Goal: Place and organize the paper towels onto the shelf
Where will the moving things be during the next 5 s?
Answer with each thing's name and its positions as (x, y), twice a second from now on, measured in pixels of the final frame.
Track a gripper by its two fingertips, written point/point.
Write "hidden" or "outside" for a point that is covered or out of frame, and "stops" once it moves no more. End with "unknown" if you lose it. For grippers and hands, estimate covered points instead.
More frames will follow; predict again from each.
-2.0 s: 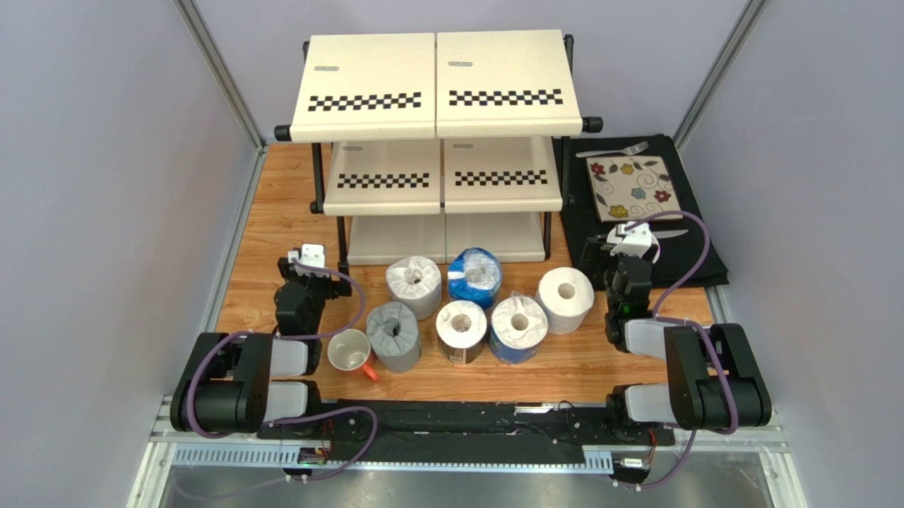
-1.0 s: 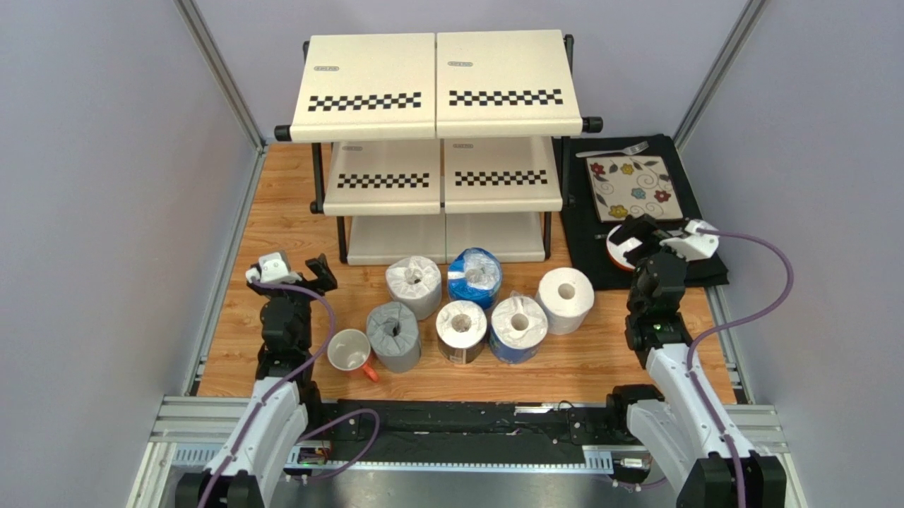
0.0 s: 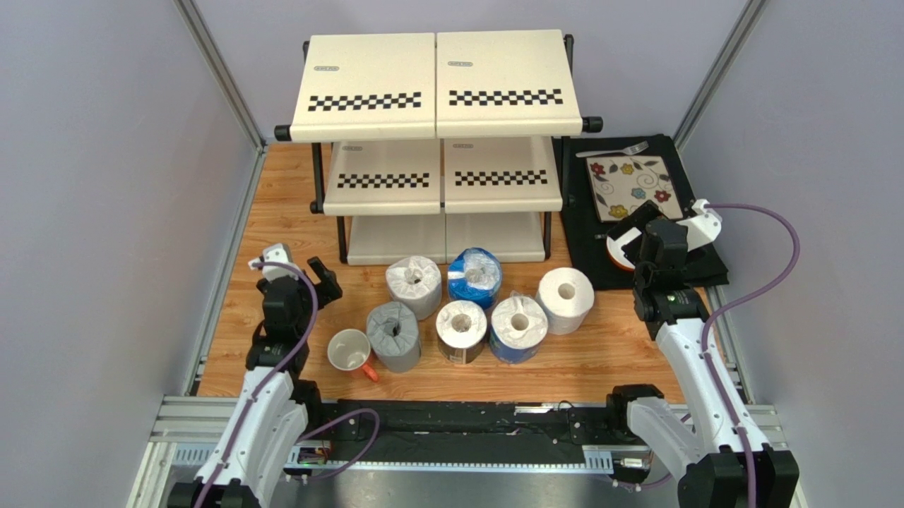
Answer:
robot's left gripper: (299, 285)/(331, 272) (306, 285)/(339, 274) (305, 292)/(338, 281) (304, 300)/(339, 290) (306, 302)/(340, 293) (305, 307)/(340, 298) stops
robot's right gripper: (624, 221)/(656, 249) (620, 225)/(652, 253) (575, 238)/(610, 258) (519, 266)/(559, 271) (496, 267)/(535, 267) (482, 271)/(520, 269) (474, 271)/(511, 270) (474, 275)/(508, 275) (471, 275)/(497, 275) (470, 272)/(491, 273) (489, 272)/(509, 272)

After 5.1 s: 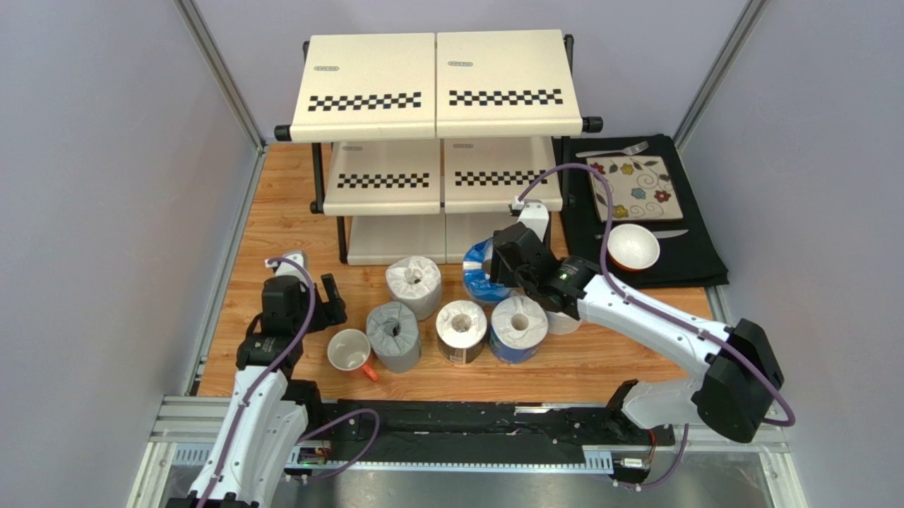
blue-wrapped paper roll: (489, 272) (492, 256) (493, 240) (500, 217) (498, 200) (476, 189) (444, 185) (425, 179) (416, 173) (413, 169) (411, 165)
robot's right gripper: (494, 265)/(514, 265) (500, 250)/(520, 250) (505, 235)/(525, 236) (513, 210)/(534, 212) (506, 193)/(527, 195) (481, 185)/(502, 186) (450, 181)/(471, 180) (430, 176)/(451, 175) (422, 166)/(443, 165) stops

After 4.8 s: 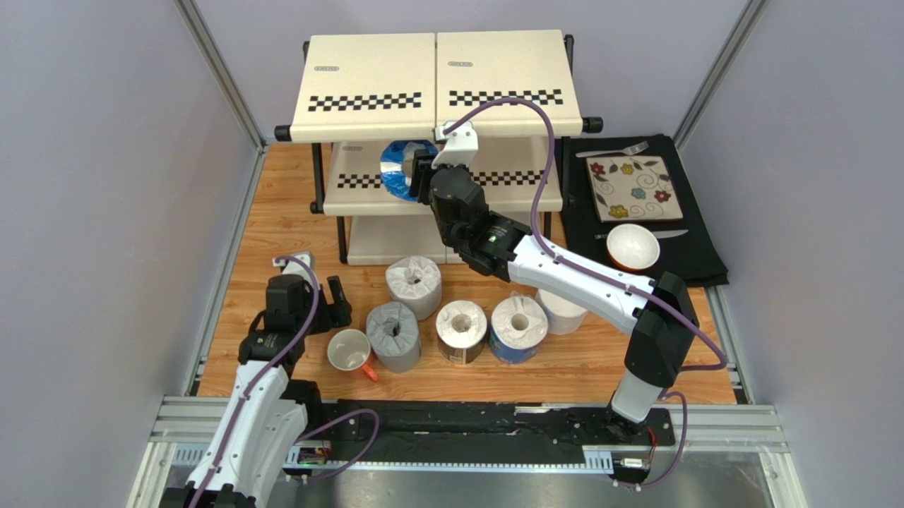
robot's right gripper: (418, 162)/(440, 161) (412, 156)/(444, 155) (409, 152)/(445, 150) (472, 203)/(511, 202) (527, 286)/(562, 294) (527, 302)/(560, 314) (525, 318)/(558, 329) (522, 320)/(554, 331) (521, 321)/(549, 330) (524, 322)/(543, 328) (533, 319)/(552, 325)

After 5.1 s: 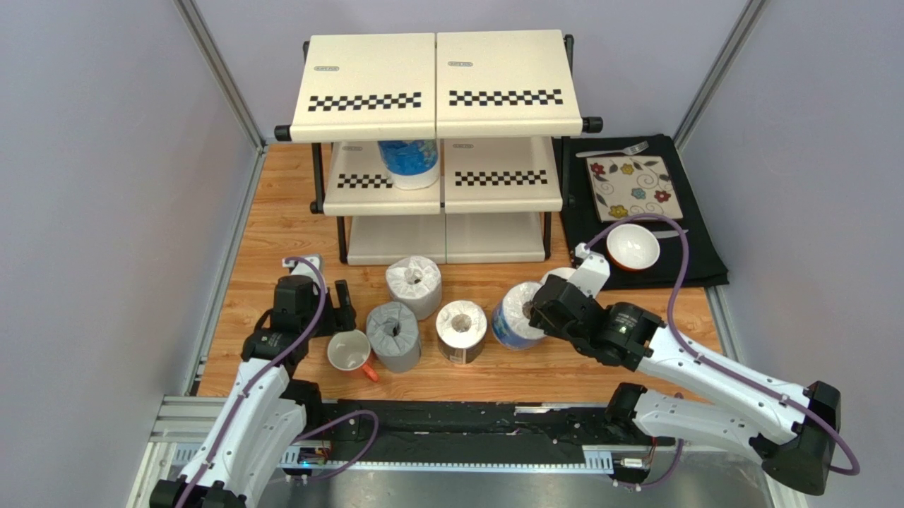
blue and white wrapped paper roll: (523, 316) (513, 256) (485, 196) (472, 169) (472, 165) (476, 162) (479, 159) stops
robot's right gripper: (534, 311)/(553, 316) (529, 253)/(549, 256) (496, 193)/(517, 194) (481, 165)/(502, 166) (479, 159)/(500, 159) (482, 158)/(503, 159) (487, 154)/(508, 155) (485, 156)/(505, 157) (482, 156)/(502, 158) (481, 157)/(502, 158) (473, 153)/(502, 155)

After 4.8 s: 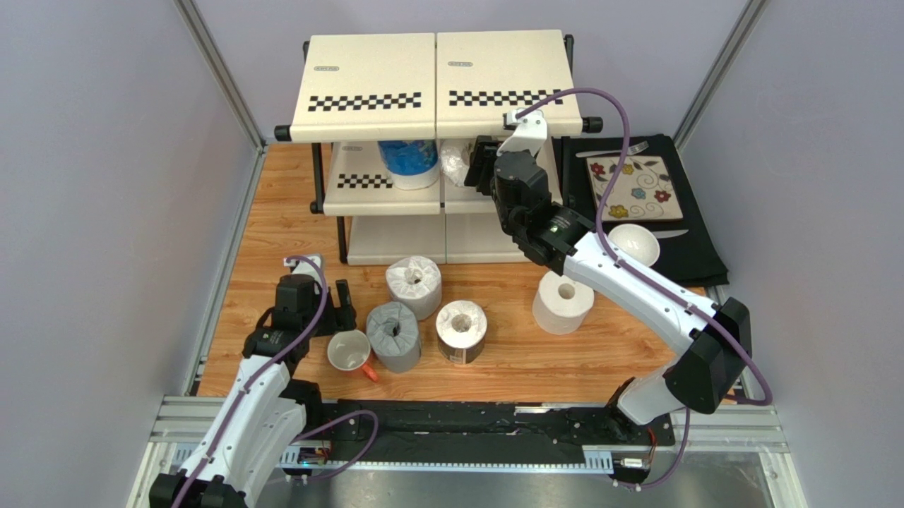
robot's right gripper: (474, 155)/(502, 157) (471, 150)/(500, 152) (482, 163)/(512, 165) (503, 174)/(532, 185) (497, 157)/(521, 166) (496, 139)/(519, 151) (493, 121)/(514, 134) (491, 113)/(512, 127) (485, 115)/(505, 127) (473, 125)/(492, 133) (487, 140)/(506, 148)

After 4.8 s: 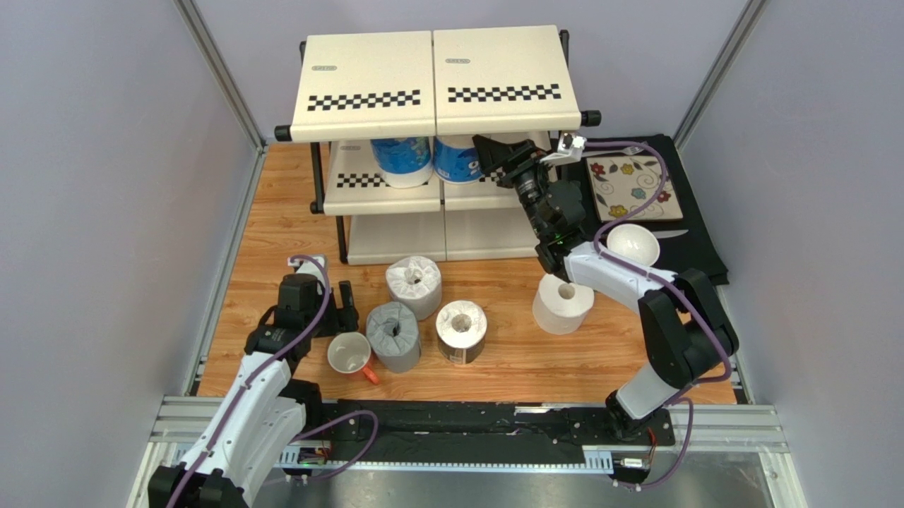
robot's left gripper: (322, 319)/(357, 314) (323, 319)/(357, 314) (322, 312)/(357, 309) (313, 242)/(348, 235) (340, 210)/(358, 198) (341, 168)/(353, 156) (349, 160)/(359, 145) (354, 141)/(362, 125) (367, 139)/(375, 122) (379, 141)/(386, 126) (375, 149)/(381, 134)
robot's right gripper: (477, 135)/(497, 143) (506, 141)/(526, 150) (533, 187)/(555, 195) (538, 210)/(564, 219) (537, 218)/(562, 227) (540, 222)/(565, 232) (541, 224)/(565, 234) (541, 226)/(566, 236) (545, 226)/(570, 238) stops

